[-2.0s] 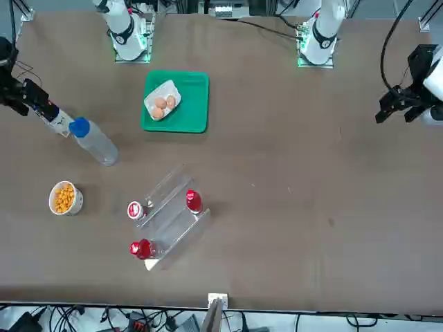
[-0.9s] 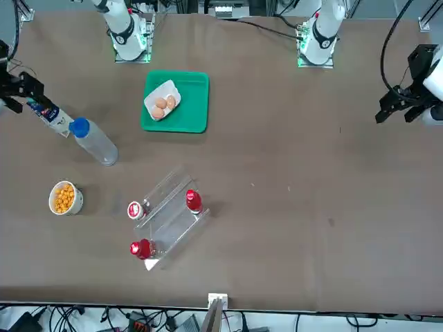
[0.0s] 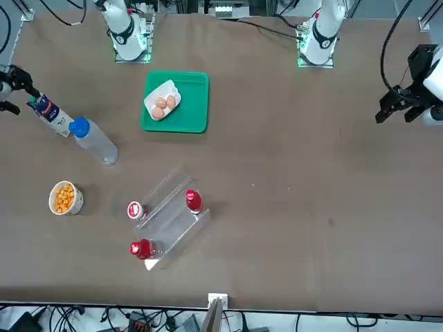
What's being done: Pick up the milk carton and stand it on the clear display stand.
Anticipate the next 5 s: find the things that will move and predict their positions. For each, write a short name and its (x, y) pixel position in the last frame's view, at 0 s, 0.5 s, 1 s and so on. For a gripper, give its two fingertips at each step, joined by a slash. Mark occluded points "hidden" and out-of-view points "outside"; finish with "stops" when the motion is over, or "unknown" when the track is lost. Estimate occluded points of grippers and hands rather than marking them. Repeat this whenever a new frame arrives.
blue and white milk carton: (51, 114) (51, 114) (51, 114) (51, 114) (51, 114) (51, 114) (44, 113) (34, 112) (18, 117) (21, 132) (44, 149)
left gripper: (39, 96)/(19, 113) (39, 93)/(21, 110) (39, 90)/(23, 109) (41, 89)/(27, 110) (45, 91)/(29, 111) (48, 94)/(31, 112) (39, 92)/(23, 110) (26, 89)/(11, 107) outside outside (48, 135)/(30, 147)

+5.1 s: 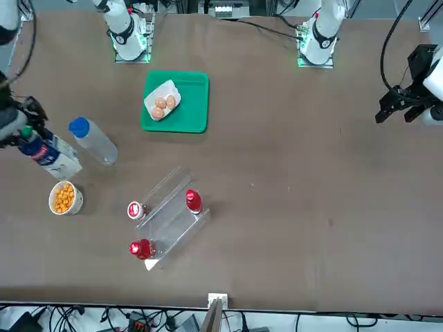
blue and white milk carton: (50, 153) (90, 167) (123, 178) (136, 192) (150, 205) (153, 209) stops
left gripper: (48, 135)/(30, 147) (91, 147)/(75, 160) (125, 160)/(109, 176) (140, 175)/(123, 190) (154, 189)/(138, 203) (159, 193)/(143, 208) (161, 194)/(144, 209) (162, 194)/(144, 210) (160, 193)/(139, 211) (151, 191)/(129, 207) (136, 183)/(110, 199)

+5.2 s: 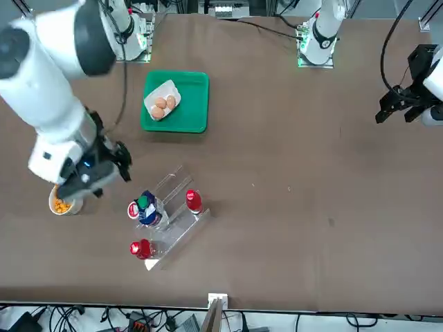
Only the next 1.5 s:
left gripper: (128, 179)/(100, 195) (82, 149)/(50, 157) (51, 127)/(18, 131) (34, 113)/(4, 116)

